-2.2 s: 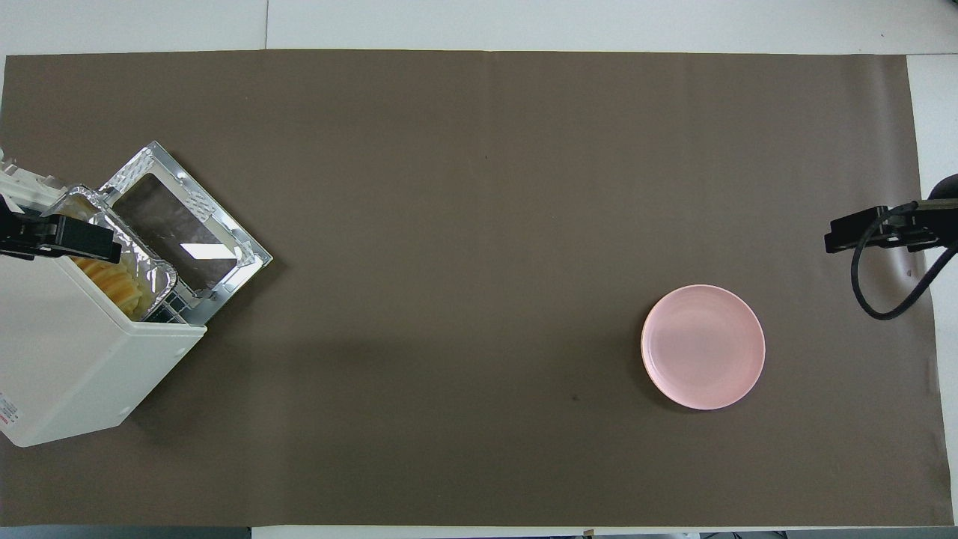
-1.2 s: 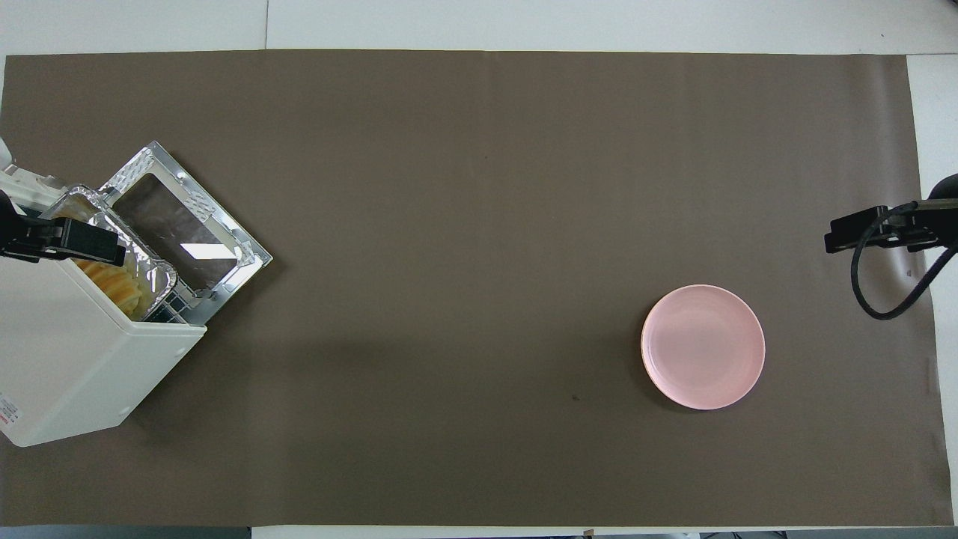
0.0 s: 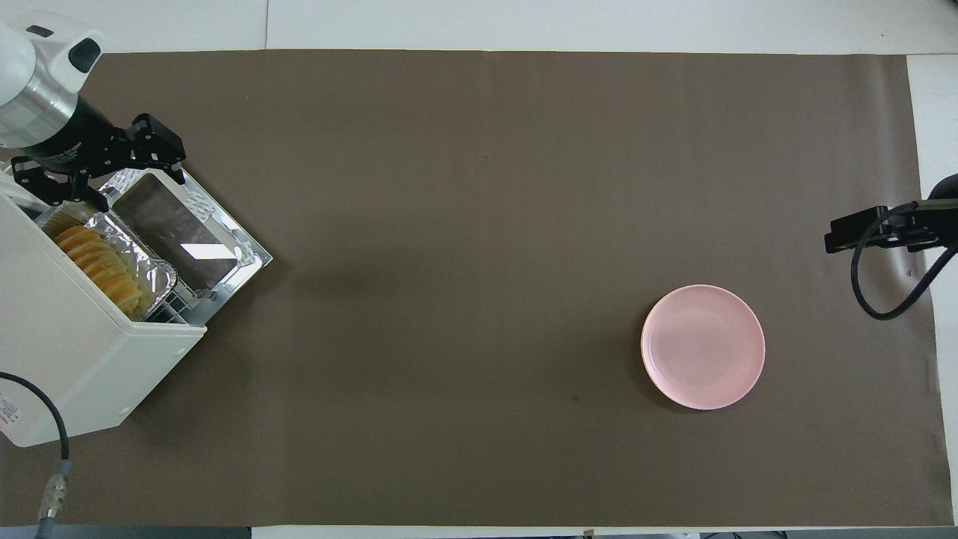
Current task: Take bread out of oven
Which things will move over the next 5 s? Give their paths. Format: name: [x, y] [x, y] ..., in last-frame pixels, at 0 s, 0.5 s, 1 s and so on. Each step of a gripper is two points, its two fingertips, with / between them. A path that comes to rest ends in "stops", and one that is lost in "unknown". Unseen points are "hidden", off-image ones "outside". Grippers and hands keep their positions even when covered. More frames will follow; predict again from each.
aluminium foil tray: [108, 258] [108, 258] [108, 258] [108, 258] [108, 258] [108, 258] [111, 257] [120, 253] [164, 236] [287, 232] [386, 244]
golden ridged bread roll: [100, 269] [100, 269] [100, 269] [100, 269] [100, 269] [100, 269] [103, 268] [111, 263] [154, 241] hidden hidden
robot's left gripper: [175, 176]/[104, 202] [169, 165]/[107, 200] [169, 189]/[118, 228] [170, 204]/[120, 243] [171, 214]/[123, 253] [177, 220]/[130, 259] [174, 224]/[133, 260] [159, 237]/[149, 246] [183, 219]/[182, 219] [331, 196]/[330, 197] [442, 240]/[441, 241]

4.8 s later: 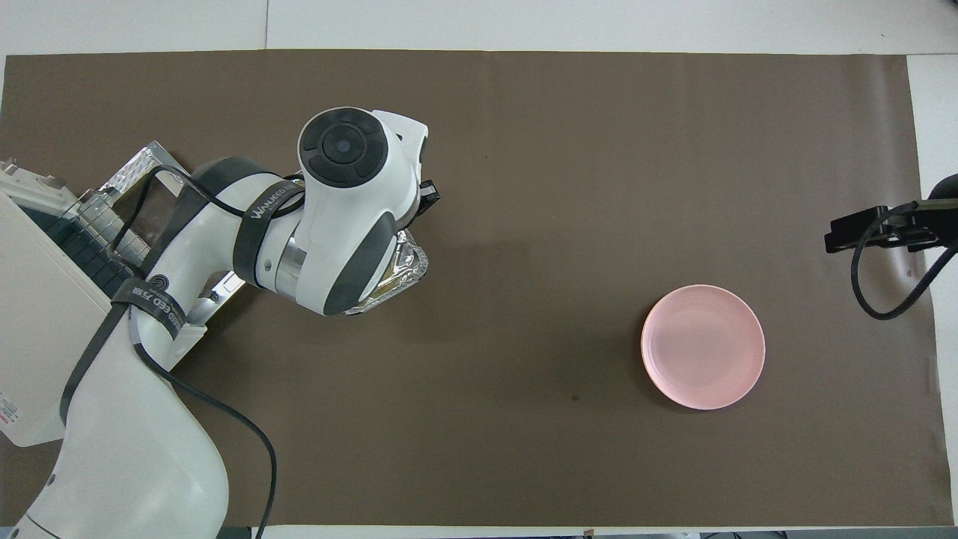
aluminium foil tray: [364, 244] [412, 244] [460, 255] [470, 263] [477, 279] [483, 283] [493, 286] stops
golden ridged bread roll: hidden [412, 240] [457, 252] [467, 260] [474, 275] [479, 280] [485, 282] hidden [486, 283] stops
robot's left gripper: [401, 218]/[400, 218] [458, 251]/[457, 251] [497, 267]/[496, 267] [506, 278]/[505, 278] [512, 291]/[511, 291] [519, 291]/[518, 291] [542, 290]/[519, 290] [549, 254]/[493, 263] [373, 175]/[304, 177] [186, 191]/[109, 185] [93, 234]/[15, 238]
robot's right gripper: [909, 242]/[832, 243] [909, 242]/[832, 243] [909, 242]/[832, 243] [909, 242]/[832, 243] [909, 242]/[832, 243] [910, 247]/[833, 248] [911, 247]/[833, 249] [876, 228]/[799, 234] [757, 226]/[690, 239] [626, 270]/[565, 279] [572, 283]/[517, 284]

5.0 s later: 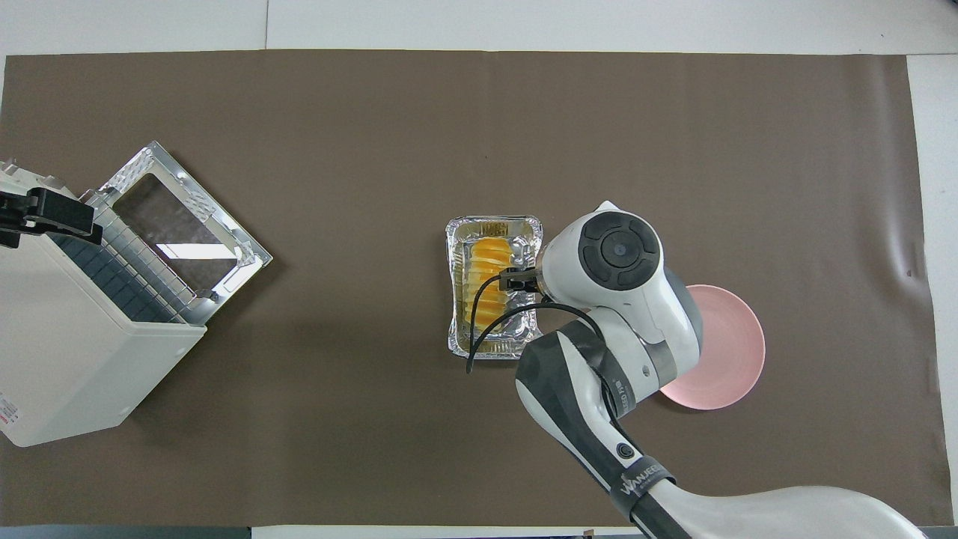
aluminium foil tray: [495, 287] [495, 287] [495, 287] [506, 274] [576, 217] [709, 190] [711, 204] stops
golden ridged bread roll: [486, 283] [486, 283] [486, 283] [500, 270] [567, 214] [691, 192] [695, 204] stops
robot's left gripper: [91, 233]/[12, 237] [117, 239]/[39, 239] [120, 247]/[41, 245] [123, 262]/[43, 258] [128, 260]/[49, 255] [137, 258]/[58, 253] [133, 257]/[54, 253] stops
robot's right gripper: [575, 282]/[519, 282] [568, 292]/[515, 293] [552, 291]/[526, 291] [542, 281]/[541, 281] [621, 219]/[620, 219] [748, 198]/[747, 198] [738, 213]/[737, 213] [740, 209]/[717, 207] [738, 207]/[688, 207] [731, 221]/[683, 219] [719, 220]/[675, 220]

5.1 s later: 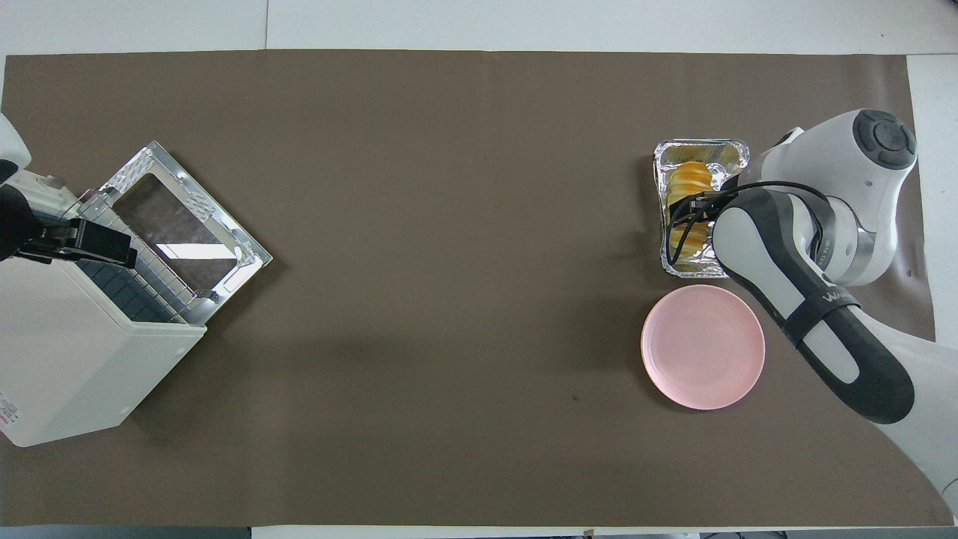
golden ridged bread roll: [689, 207] [690, 207] [696, 205] [725, 238] [730, 278] [717, 322] [702, 341] [692, 340] stops
robot's right gripper: [718, 220]/[674, 220] [700, 222]/[684, 222] [699, 220]/[694, 220] [739, 238]/[735, 239] [730, 326]/[725, 326] [720, 372]/[715, 372] [705, 357]/[701, 357] [729, 331]/[693, 332] [836, 262]/[766, 261] [891, 234]/[812, 234] [891, 233]/[812, 232]

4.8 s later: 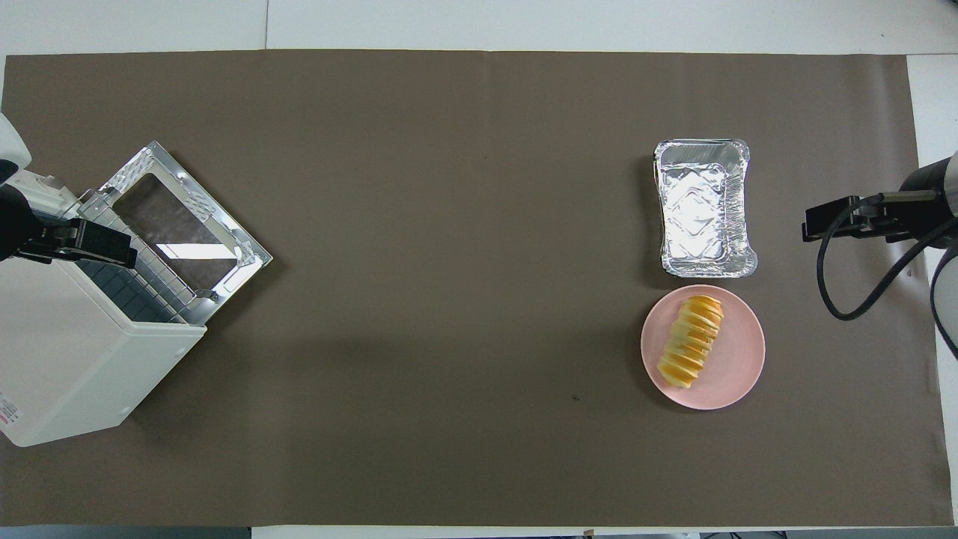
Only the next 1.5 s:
robot's right gripper: [887, 232]/[809, 232] [904, 228]/[824, 228] [920, 243]/[839, 240] unknown

